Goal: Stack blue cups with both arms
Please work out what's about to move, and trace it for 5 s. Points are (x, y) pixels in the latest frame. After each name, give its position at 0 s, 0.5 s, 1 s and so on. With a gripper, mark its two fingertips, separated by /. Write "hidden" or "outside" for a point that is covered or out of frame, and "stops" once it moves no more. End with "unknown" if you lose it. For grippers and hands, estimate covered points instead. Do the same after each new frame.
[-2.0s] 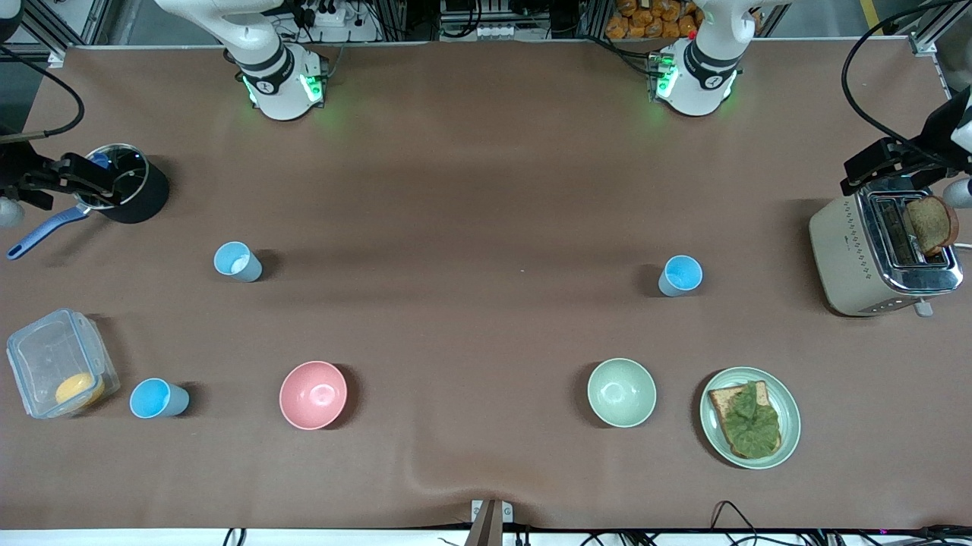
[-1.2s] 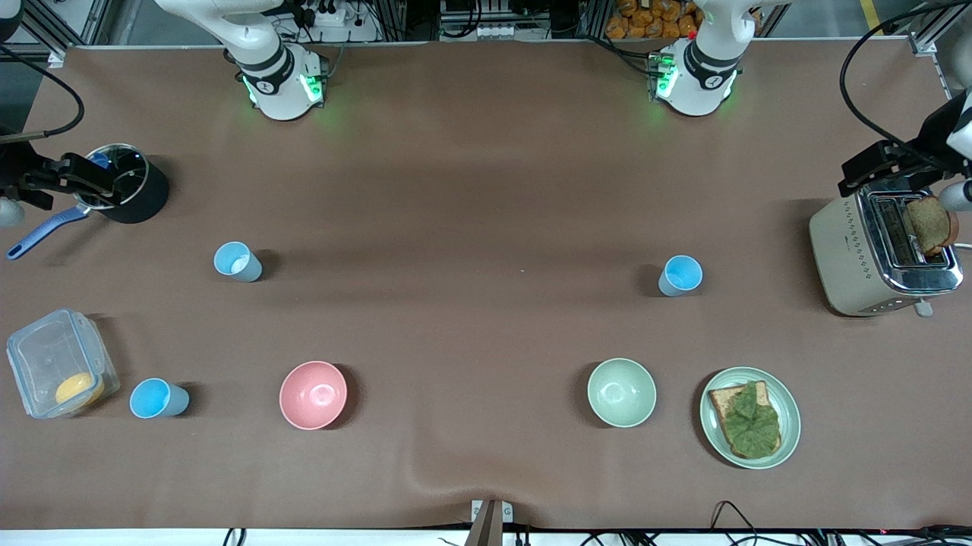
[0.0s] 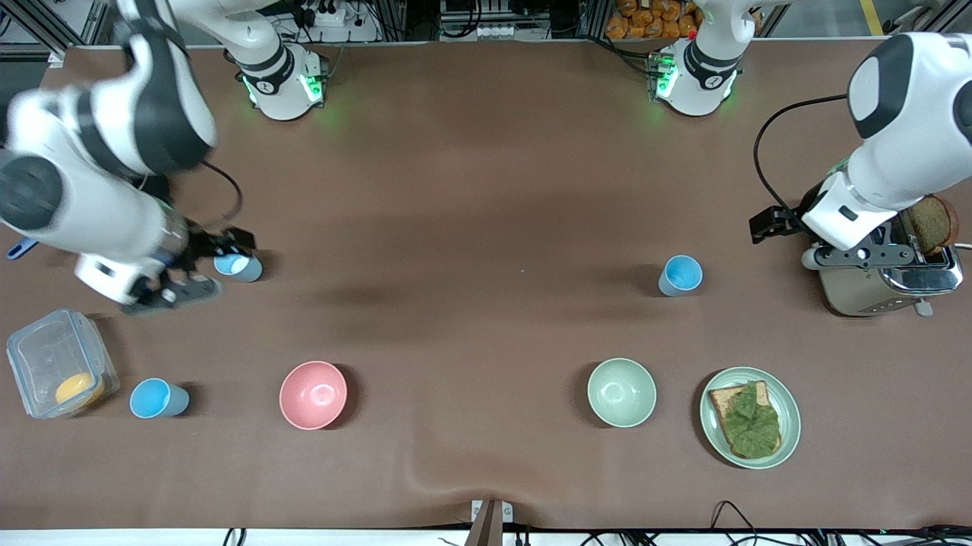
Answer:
pale blue cup: (237, 261) (237, 261) (237, 261) (240, 264) (275, 261) (314, 259) (363, 252) (438, 258) hidden hidden hidden
bright blue cup: (680, 275) (680, 275) (680, 275) (680, 275) (680, 275) (680, 275) (680, 275) (695, 280) (715, 272) (722, 267) (695, 257)
robot's left gripper: (755, 240)/(808, 239) (719, 245)/(768, 243) (701, 246)/(747, 244) (689, 254)/(733, 253) (681, 264)/(723, 264) (684, 276)/(715, 275) (696, 277)/(699, 277) (713, 281)/(714, 281) (736, 271)/(737, 271) (744, 266)/(745, 266) (741, 257)/(742, 257)
robot's right gripper: (196, 266)/(248, 253) (214, 291)/(259, 282) (219, 278)/(260, 270) (225, 264)/(264, 257) (246, 262)/(258, 259) (256, 263)/(257, 262) (371, 240)/(373, 239) (447, 249)/(449, 249) (463, 255)/(465, 256) (465, 252)/(484, 252) (414, 258)/(458, 261)

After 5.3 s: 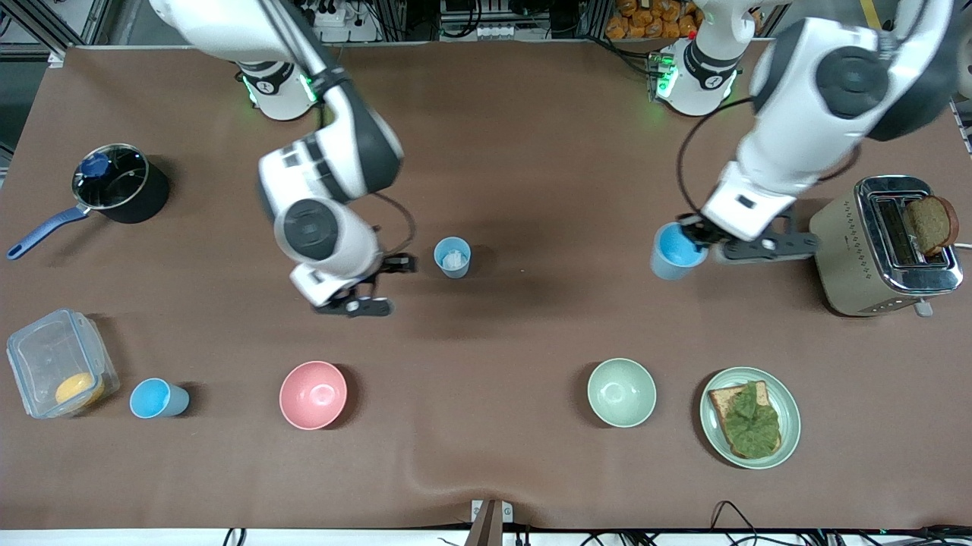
bright blue cup: (677, 250) (580, 228) (486, 212) (455, 229) (450, 243) stops
robot's left gripper: (700, 248)/(701, 248) (595, 222)/(597, 221) (502, 201)/(503, 201) (467, 218)/(468, 217) (466, 230)/(467, 229) (461, 236)/(462, 236) (456, 258)/(478, 248) (523, 291)/(566, 266) (636, 296)/(686, 271) (718, 286)/(776, 270) (799, 243)/(865, 239)
robot's right gripper: (358, 266)/(405, 268) (249, 262)/(296, 261) (151, 227)/(202, 228) (104, 198)/(165, 199) (88, 213)/(149, 216) (79, 224)/(140, 228) (63, 230)/(123, 232) (65, 230)/(124, 231) (50, 227)/(110, 230) stops

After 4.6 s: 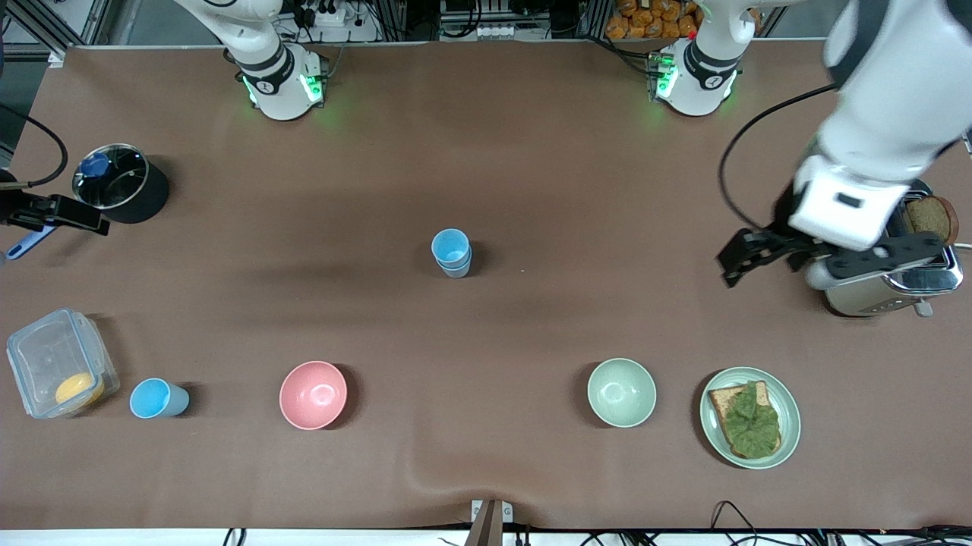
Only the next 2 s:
robot's left gripper: (728, 283)/(786, 268) (802, 239)/(867, 235) (807, 207)/(871, 205) (816, 205)/(880, 203) (820, 206)/(883, 201)

